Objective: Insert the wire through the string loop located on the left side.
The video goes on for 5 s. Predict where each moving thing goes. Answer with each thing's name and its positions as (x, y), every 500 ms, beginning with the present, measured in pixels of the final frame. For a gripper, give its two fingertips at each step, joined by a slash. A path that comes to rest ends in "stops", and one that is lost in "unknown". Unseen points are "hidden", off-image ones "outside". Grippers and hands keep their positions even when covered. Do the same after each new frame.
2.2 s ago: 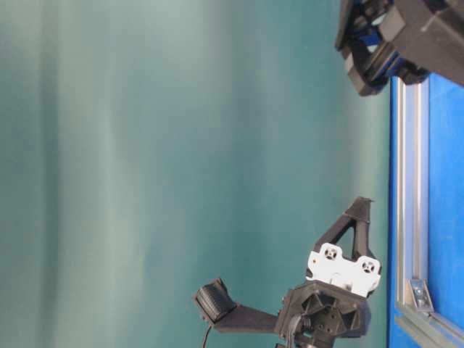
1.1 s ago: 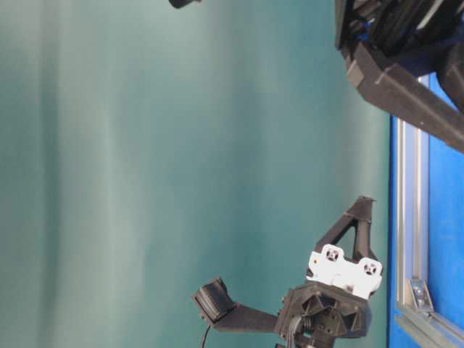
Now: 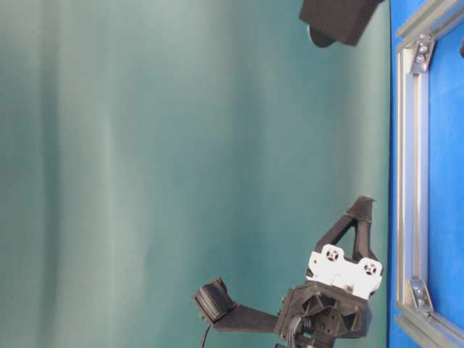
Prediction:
black wire with USB plug: hidden hidden hidden hidden hidden hidden hidden (457, 202) (455, 216) hidden hidden
right gripper: outside outside outside outside outside outside outside (462, 153)/(455, 157) (460, 167)/(452, 171) outside outside

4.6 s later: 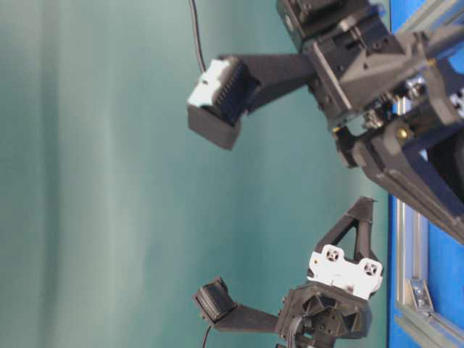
left gripper: (371, 199)/(364, 197) (371, 199)/(364, 197) (371, 199)/(364, 197) (371, 199)/(364, 197) (371, 199)/(364, 197) (371, 199)/(364, 197) (371, 199)/(364, 197) (371, 199)/(364, 197) (368, 214)/(361, 212) (358, 262)/(351, 260) outside

